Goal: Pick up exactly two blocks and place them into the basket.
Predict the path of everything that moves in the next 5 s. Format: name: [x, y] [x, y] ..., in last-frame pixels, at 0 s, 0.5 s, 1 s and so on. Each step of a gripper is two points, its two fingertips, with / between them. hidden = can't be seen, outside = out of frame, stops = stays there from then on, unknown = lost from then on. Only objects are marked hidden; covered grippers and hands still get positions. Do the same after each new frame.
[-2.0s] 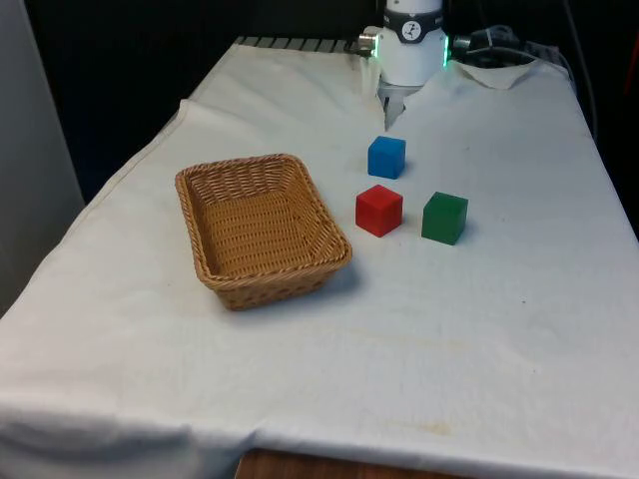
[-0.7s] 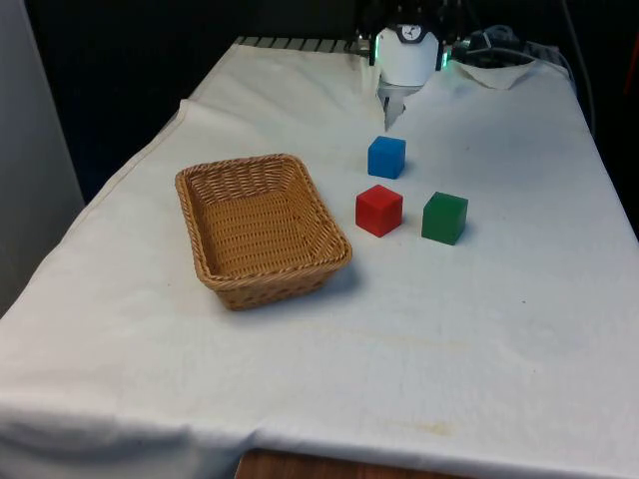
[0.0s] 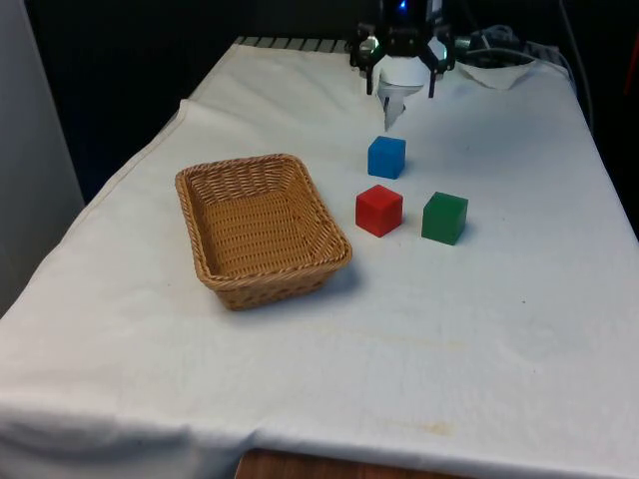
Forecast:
blue cube: [386, 158] [386, 158] [386, 158] [386, 158] [380, 157] [376, 156] [371, 148] [358, 144] [341, 133] [323, 123] [300, 131]
black two-finger gripper: [369, 94]/[431, 98] [352, 112]/[411, 115] [352, 118]/[409, 123] [349, 140]/[404, 148] [353, 152]/[395, 159] [357, 152]/[391, 159] [353, 145]/[387, 151] [338, 141]/[374, 146] [320, 131]/[358, 135] [302, 121]/[341, 124] [278, 128]/[319, 134]

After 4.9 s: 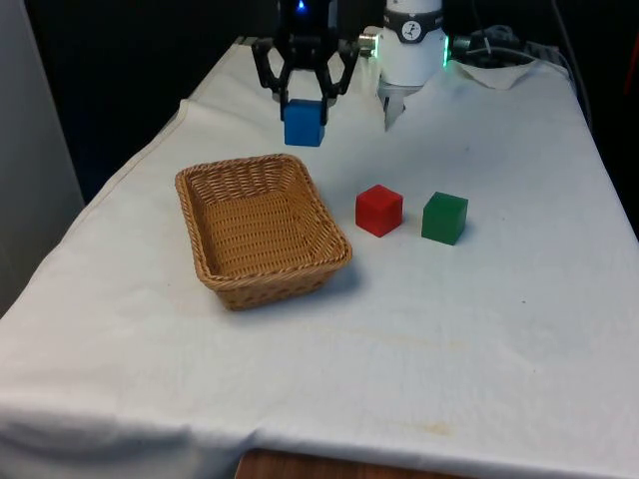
blue cube: [305, 123] [278, 159] [256, 182] [251, 193] [252, 196] stops
black two-finger gripper: [283, 120]/[323, 125] [257, 156]/[297, 163] [235, 178]/[275, 184] [234, 177]/[280, 184] [246, 161]/[303, 168] [259, 145]/[326, 152] [296, 147]/[366, 152] [338, 154]/[410, 156] [382, 159]/[455, 158] [428, 160]/[501, 156] [447, 167]/[520, 163]

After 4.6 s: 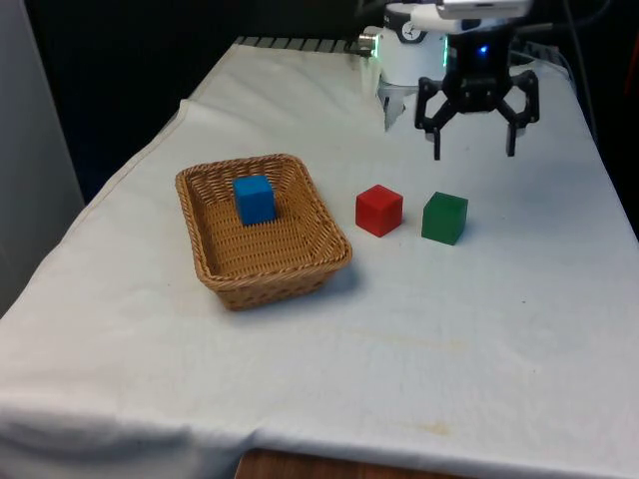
black two-finger gripper: [437, 160]/[510, 156] [449, 169]/[522, 165] [451, 184]/[522, 181] [441, 196]/[511, 194] [430, 202]/[498, 202] [429, 203]/[490, 211] [437, 203]/[478, 217] [443, 197]/[472, 211] [443, 184]/[477, 190] [443, 182]/[479, 183] [435, 181]/[491, 182]

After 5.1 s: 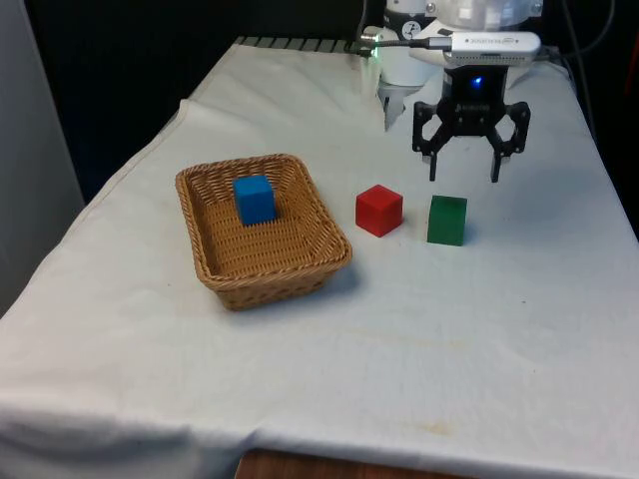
green cube: [446, 221] [446, 221] [446, 221] [447, 221] [452, 207] [455, 186] [445, 160] [415, 149] [366, 159] [324, 185] [280, 216]
black two-finger gripper: [432, 181]/[494, 182] [425, 188]/[496, 190] [419, 215]/[487, 220] [425, 237]/[472, 238] [430, 223]/[474, 225] [432, 203]/[475, 206] [420, 178]/[465, 181] [390, 168]/[436, 171] [340, 178]/[387, 185] [299, 202]/[344, 210] [256, 233]/[301, 242]

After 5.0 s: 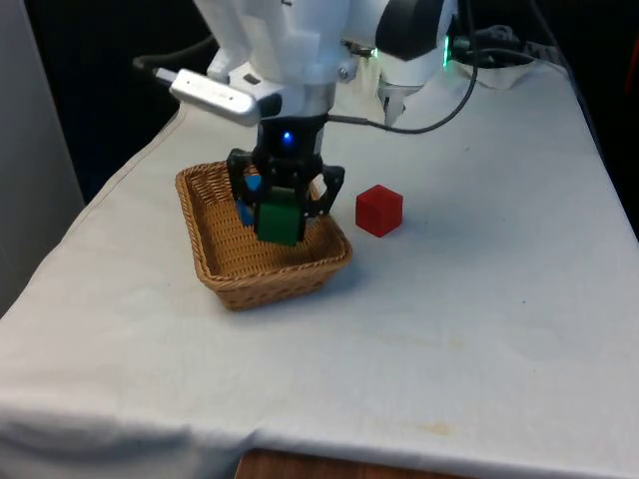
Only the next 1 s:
green cube: [280, 216] [275, 228] [270, 240]
black two-finger gripper: [256, 233]/[301, 242] [244, 235]/[300, 246] [233, 237]/[300, 251]

